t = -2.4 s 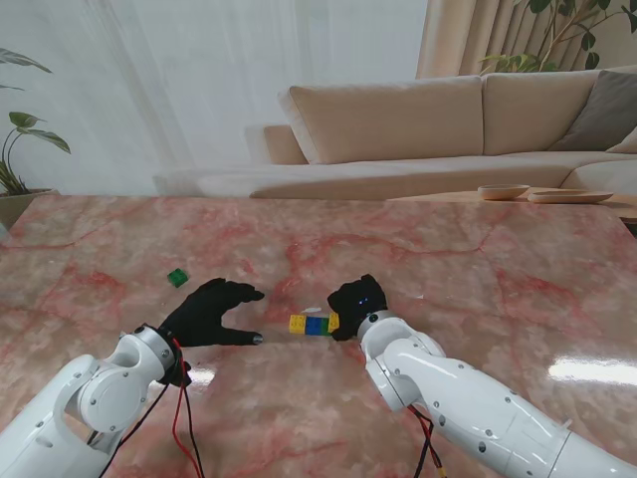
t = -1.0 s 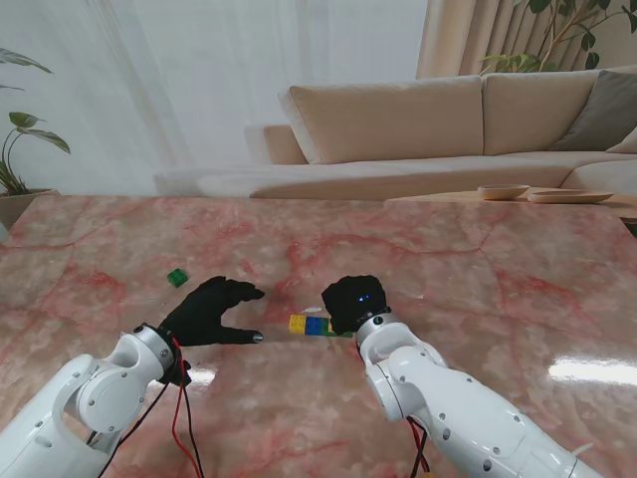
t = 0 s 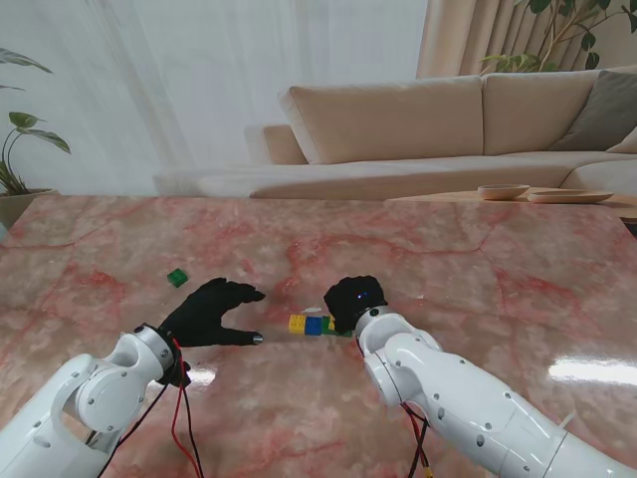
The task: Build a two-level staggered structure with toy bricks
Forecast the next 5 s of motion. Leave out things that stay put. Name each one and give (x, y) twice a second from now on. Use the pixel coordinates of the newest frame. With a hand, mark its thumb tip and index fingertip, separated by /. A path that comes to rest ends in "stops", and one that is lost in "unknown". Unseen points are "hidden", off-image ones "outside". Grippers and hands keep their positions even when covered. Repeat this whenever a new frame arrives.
left robot hand: (261, 340)/(264, 297) (260, 340)/(263, 297) (260, 340)/(263, 298) (260, 339)/(263, 298) (261, 337)/(264, 296) (263, 333)/(266, 293) (265, 330)/(269, 292) (258, 320)/(261, 286) (231, 293)/(234, 262) (201, 274)/(206, 243) (189, 276)/(188, 242)
right robot hand: (338, 330)/(331, 311) (338, 330)/(330, 311) (337, 331)/(328, 311) (332, 329)/(326, 306) (325, 324)/(321, 297) (326, 330)/(327, 290) (334, 342)/(337, 300) (334, 344)/(335, 310) stops

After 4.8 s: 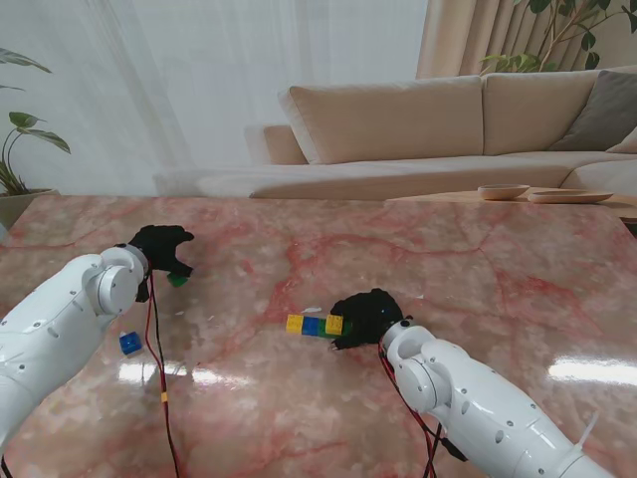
green square brick: (177, 278) (177, 278) (177, 278) (176, 278) (176, 278) (176, 278) (175, 279) (185, 280) (212, 285) (254, 293) (295, 302)
left robot hand: (190, 273)/(193, 237) (187, 283)/(180, 252) (185, 289)/(178, 262) (180, 285)/(182, 263) (180, 286)/(184, 264) (179, 288)/(183, 265) (176, 289)/(181, 266) (185, 291)/(190, 269) (210, 296)/(216, 274) (251, 304)/(258, 282) (290, 313)/(298, 291)

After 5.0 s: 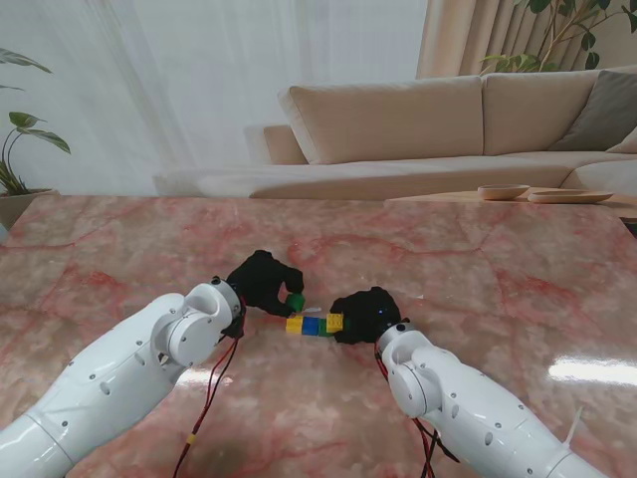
green square brick: (295, 302) (305, 309) (311, 316) (311, 320) (314, 320) stops
left robot hand: (290, 313)/(298, 291) (300, 320)/(308, 298) (304, 325)/(315, 304) (305, 329)/(317, 308) (311, 330)/(321, 308) (312, 331)/(323, 309) (312, 323)/(325, 297) (317, 317)/(318, 305) (316, 318)/(318, 309) (314, 320)/(320, 311) (312, 322)/(322, 314)

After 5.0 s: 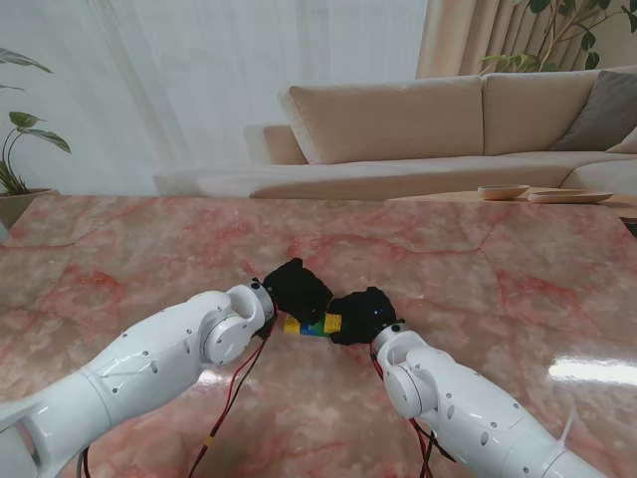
blue square brick: hidden hidden hidden (130, 343) (130, 343) (130, 343) (130, 343) (131, 343) (133, 342) (187, 322) (255, 304)
left robot hand: (312, 322)/(322, 314) (312, 316)/(322, 300) (276, 315)/(285, 291) (184, 321)/(189, 287) (135, 347)/(135, 305) (129, 355)/(128, 316) (130, 361)/(130, 326) (133, 358)/(136, 327) (133, 355)/(142, 325) (185, 334)/(194, 308) (251, 316)/(260, 293)

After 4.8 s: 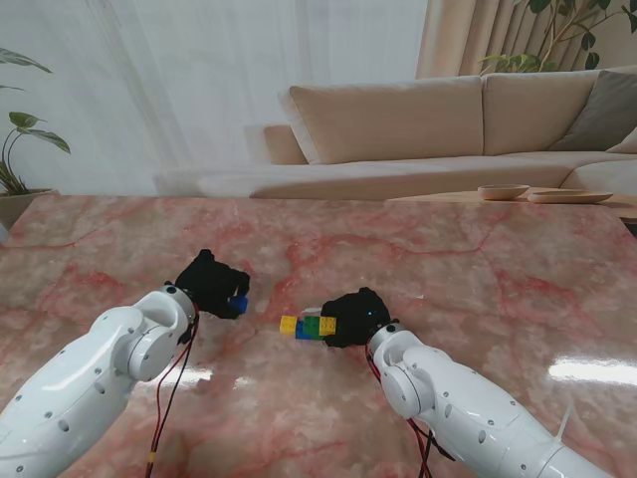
blue square brick: (238, 304) (282, 306) (287, 310) (293, 314) (298, 318) (295, 318) stops
left robot hand: (235, 316)/(244, 292) (278, 318)/(288, 294) (283, 321)/(293, 298) (288, 324)/(299, 301) (293, 328)/(304, 305) (289, 328)/(301, 305) stops

